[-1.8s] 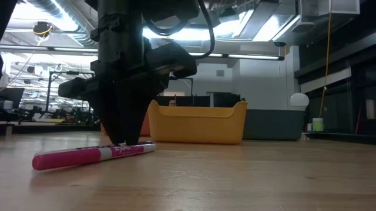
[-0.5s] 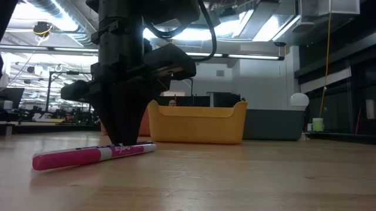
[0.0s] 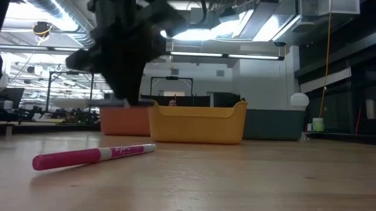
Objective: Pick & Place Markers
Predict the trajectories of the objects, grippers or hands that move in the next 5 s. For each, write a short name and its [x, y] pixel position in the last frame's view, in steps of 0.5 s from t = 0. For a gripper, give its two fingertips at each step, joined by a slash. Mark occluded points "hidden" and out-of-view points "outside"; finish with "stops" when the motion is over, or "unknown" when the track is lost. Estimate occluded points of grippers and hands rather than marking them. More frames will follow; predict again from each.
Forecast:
black-capped marker: [104, 103] [136, 52] [175, 35] [179, 45] [187, 50] [198, 48] [209, 34] hidden hidden hidden hidden
robot's left gripper: [126, 108]/[129, 107] [151, 59]/[154, 57] [187, 35]/[188, 33] [190, 41]/[191, 39] [195, 48]/[195, 46] [204, 46]/[204, 44] [212, 34]/[213, 33] outside outside outside outside

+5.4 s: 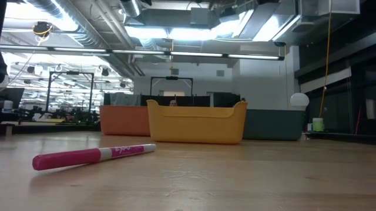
robot's right gripper: outside outside outside outside outside outside outside outside outside outside/[266, 0] [258, 22]/[259, 23]

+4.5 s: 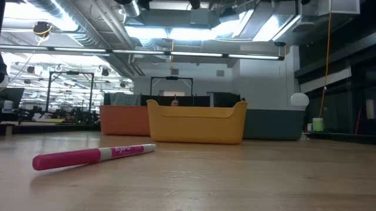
black-capped marker: hidden hidden [252, 40] [249, 58] [253, 75] [256, 90] [256, 98] hidden hidden hidden hidden
robot's right gripper: outside/[266, 0] [258, 22]/[259, 23] [255, 49]/[255, 50] [255, 69]/[255, 70] [261, 83]/[261, 83] [267, 98]/[266, 99] [268, 110]/[267, 110] [268, 122]/[267, 122] [268, 129]/[267, 129] stops

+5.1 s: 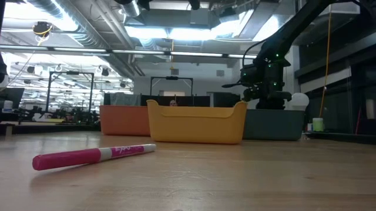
robot's right gripper: [270, 129]/[269, 129] [273, 129]/[273, 129] [271, 115]/[271, 115] [268, 89]/[268, 89] [267, 53]/[267, 53] [267, 19]/[267, 19] outside outside outside outside outside

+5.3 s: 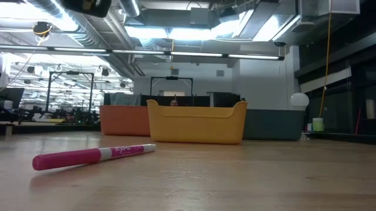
pink Expo marker: [94, 155] [94, 155] [94, 155] [94, 155] [94, 155] [94, 155] [93, 155] [91, 155] [85, 148] [133, 86] hidden
robot's left gripper: outside [121, 47]/[121, 46] [99, 107]/[99, 107] [96, 120]/[98, 119] [92, 130]/[113, 123] [96, 150]/[116, 146] [96, 160]/[114, 157] [94, 161]/[99, 160] [90, 155]/[94, 154] [133, 97]/[137, 95] [187, 23]/[189, 20]

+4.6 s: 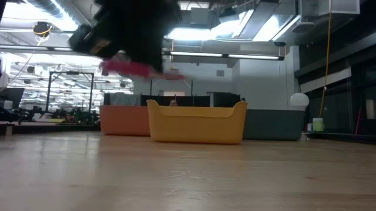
robot's left gripper: [147, 81]/[150, 79] [191, 13]/[193, 10] outside outside outside outside outside outside outside outside outside

